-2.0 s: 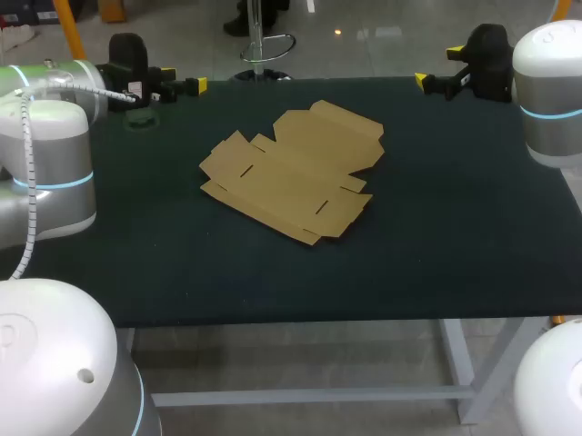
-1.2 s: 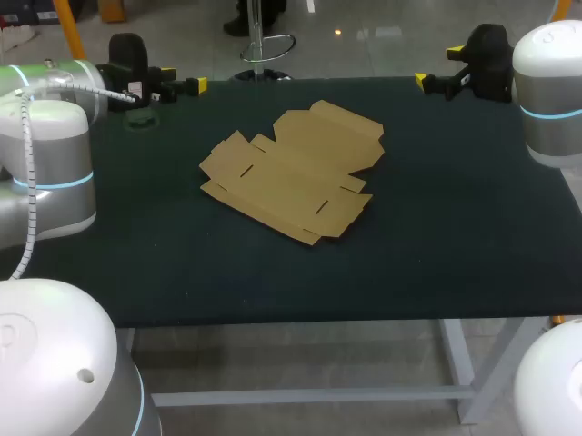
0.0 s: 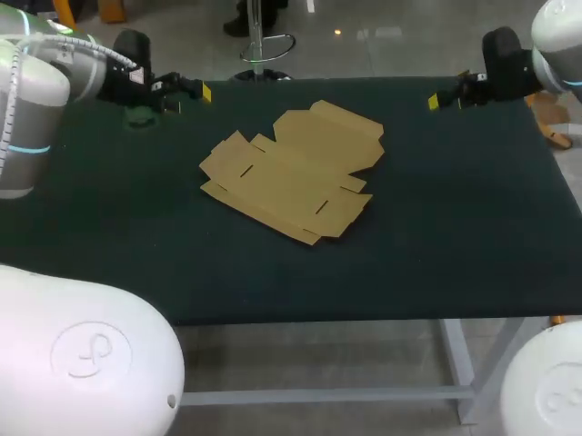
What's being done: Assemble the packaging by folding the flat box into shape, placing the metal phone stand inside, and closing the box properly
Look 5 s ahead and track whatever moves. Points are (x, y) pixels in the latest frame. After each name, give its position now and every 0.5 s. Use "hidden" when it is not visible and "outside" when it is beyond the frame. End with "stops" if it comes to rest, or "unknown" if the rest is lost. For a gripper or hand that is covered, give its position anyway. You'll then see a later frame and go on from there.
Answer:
flat brown cardboard box: (293, 173) (293, 173) (293, 173) (293, 173) (293, 173) (293, 173) (293, 173) (292, 173) (289, 172) (293, 182) (296, 193)
robot's left gripper: (188, 100) (183, 104) (186, 103) (183, 111) (193, 124) (198, 135) (210, 146) (217, 151) (211, 151) (210, 174) (206, 180)
robot's right gripper: (452, 103) (458, 109) (455, 115) (449, 129) (454, 142) (456, 146) (457, 147) (458, 148) (460, 150) stops

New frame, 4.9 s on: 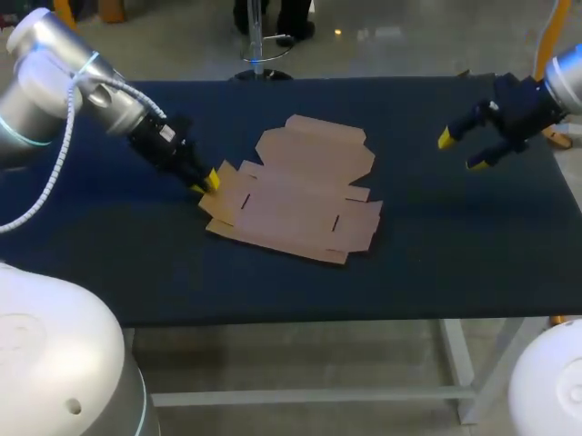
flat brown cardboard box: (296, 193) (296, 193) (296, 193) (298, 196) (300, 200) (301, 203) (300, 206) stops
robot's left gripper: (208, 184) (206, 169) (217, 167) (221, 172) (219, 179) (217, 197) (218, 204) (217, 206) (214, 205) (197, 170) (178, 156)
robot's right gripper: (460, 154) (457, 156) (454, 155) (453, 157) (455, 159) (459, 164) (461, 167) (459, 168) (458, 169) (453, 161) (428, 161)

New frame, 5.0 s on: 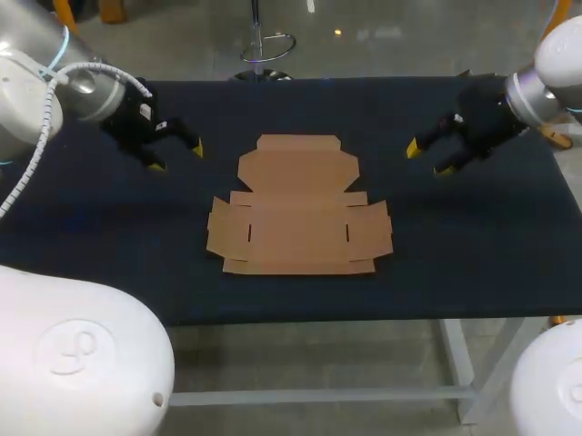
robot's left gripper: (178, 156) (183, 158) (183, 157) (186, 157) (191, 170) (198, 174) (205, 180) (213, 189) (217, 193) (219, 195) (219, 197)
robot's right gripper: (428, 161) (408, 164) (407, 164) (404, 166) (387, 176) (381, 183) (380, 187) (378, 187) (376, 189) (374, 191) (372, 196)

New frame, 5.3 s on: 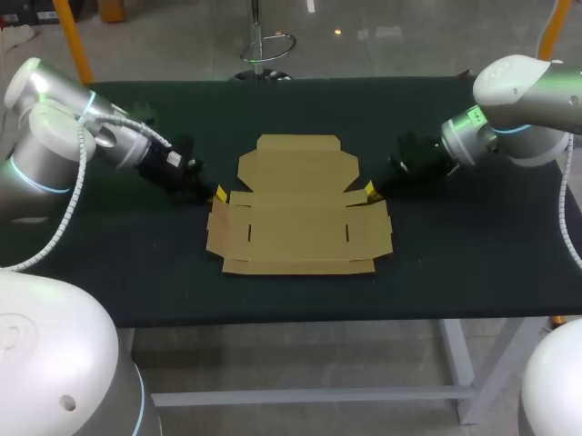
robot's left gripper: (219, 198) (218, 199) (220, 201) (226, 199) (232, 196) (234, 194) (238, 192) (242, 191) (246, 191) (249, 194) (254, 195)
robot's right gripper: (370, 196) (367, 196) (366, 196) (366, 196) (362, 194) (360, 191) (358, 188) (352, 186) (347, 186) (344, 191) (342, 195)

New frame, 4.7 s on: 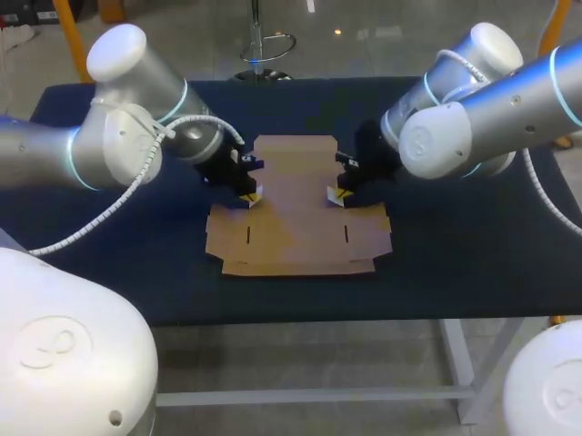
robot's left gripper: (251, 194) (255, 197) (256, 198) (252, 193) (240, 186) (224, 178) (199, 183) (189, 215) (186, 241) (185, 259) (197, 271)
robot's right gripper: (343, 193) (341, 196) (339, 198) (347, 194) (363, 187) (382, 182) (403, 181) (419, 209) (430, 231) (422, 244) (409, 252)

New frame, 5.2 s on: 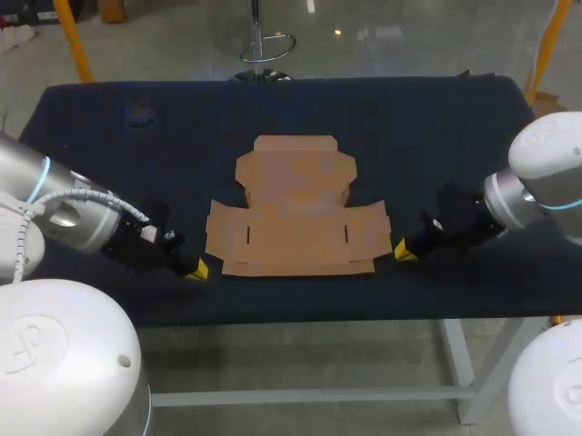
robot's left gripper: (199, 272) (205, 268) (208, 266) (206, 268) (204, 272) (204, 273) (205, 273) (206, 274) (214, 272) (207, 271) (208, 265)
robot's right gripper: (404, 255) (399, 257) (398, 254) (397, 255) (389, 266) (379, 269) (373, 269) (370, 266) stops

